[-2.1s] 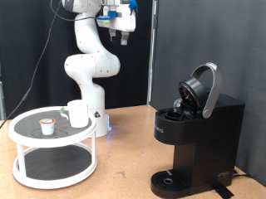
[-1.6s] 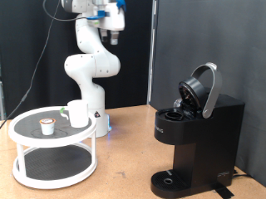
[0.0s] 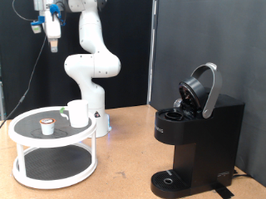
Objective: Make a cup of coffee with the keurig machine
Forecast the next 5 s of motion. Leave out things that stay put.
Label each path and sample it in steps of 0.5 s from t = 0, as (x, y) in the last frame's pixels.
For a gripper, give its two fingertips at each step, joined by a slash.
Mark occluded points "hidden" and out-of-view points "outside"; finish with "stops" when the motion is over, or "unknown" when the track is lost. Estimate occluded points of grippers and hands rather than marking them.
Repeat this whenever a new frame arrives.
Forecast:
white coffee pod with orange rim: (47, 126) (47, 126) (47, 126) (47, 126) (47, 126) (47, 126) (47, 126) (48, 127) (48, 122) (48, 111) (64, 104)
gripper: (52, 48)/(53, 51) (47, 54)/(50, 57) (45, 77)/(47, 83) (49, 98)/(50, 104) (49, 110)/(51, 117) (48, 116)/(50, 123) (46, 119)/(47, 126) (45, 122)/(46, 129) (46, 123)/(47, 127) (46, 108)/(47, 112) (53, 102)/(54, 105)

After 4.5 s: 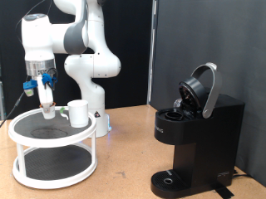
white coffee pod with orange rim: (48, 111) (64, 104) (81, 97) (101, 87) (124, 75) (136, 72) (148, 64) (160, 62) (164, 70) (168, 84) (164, 95)
gripper: (46, 108)/(47, 112) (53, 102)/(54, 105) (77, 93)/(78, 95) (92, 91)/(93, 92) (120, 76)/(122, 77) (131, 72)/(134, 73) (143, 65)/(146, 66) (154, 63)/(159, 63) (158, 70)/(163, 71) (163, 83)/(168, 85) (159, 95)/(164, 96)

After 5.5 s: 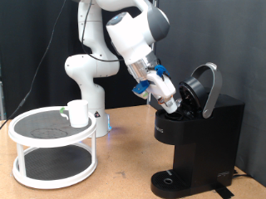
white coffee pod with orange rim: (168, 104) (172, 111) (174, 112) (174, 113) stops
gripper: (163, 103)/(168, 105) (167, 111)/(172, 114) (169, 111)/(174, 114) (169, 109)/(174, 113) (166, 107)/(175, 113) (155, 97)/(165, 102) (162, 79)/(171, 81) (165, 53)/(173, 51) (168, 48)/(178, 45) (190, 41)/(203, 39) (201, 40)/(214, 38)

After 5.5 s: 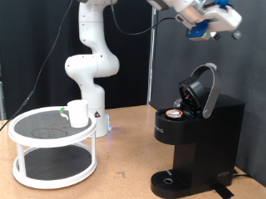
black Keurig lid with silver handle: (199, 91) (199, 91) (199, 91) (199, 91) (199, 91) (198, 91) (196, 91) (192, 92) (188, 95) (185, 101) (182, 106)
gripper: (220, 39)/(235, 37) (235, 38)/(252, 37) (232, 41)/(250, 41) (228, 54)/(233, 54) (223, 60)/(223, 60) (216, 68)/(216, 68) (212, 66)/(212, 66) (200, 64)/(200, 64) (185, 69)/(185, 69) (173, 78)/(173, 78) (162, 93)/(162, 93)

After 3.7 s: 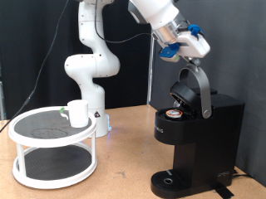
black Keurig lid with silver handle: (190, 92) (187, 97) (184, 103) (181, 107) stops
gripper: (195, 65)/(195, 65) (179, 73)/(179, 73) (169, 82)/(169, 82) (161, 100)/(161, 100) (161, 106)/(161, 106) (174, 97)/(174, 97) (173, 89)/(173, 89) (153, 88)/(153, 88) (146, 87)/(146, 87) (134, 75)/(134, 75) (123, 70)/(123, 70)

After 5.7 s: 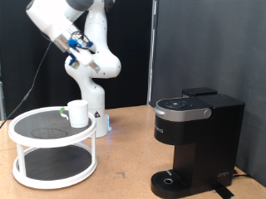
white mug with green-taped handle: (77, 114) (77, 114) (77, 114) (77, 114) (77, 114) (77, 114) (77, 114) (76, 112) (76, 111) (74, 106) (70, 94)
gripper: (98, 71)/(98, 71) (89, 69)/(89, 69) (72, 70)/(72, 70) (57, 72)/(57, 72) (54, 83)/(54, 83) (58, 98)/(58, 101) (65, 104)/(65, 110) (66, 107)/(66, 112) (65, 111)/(65, 112) (63, 105)/(63, 105) (59, 92)/(59, 92)

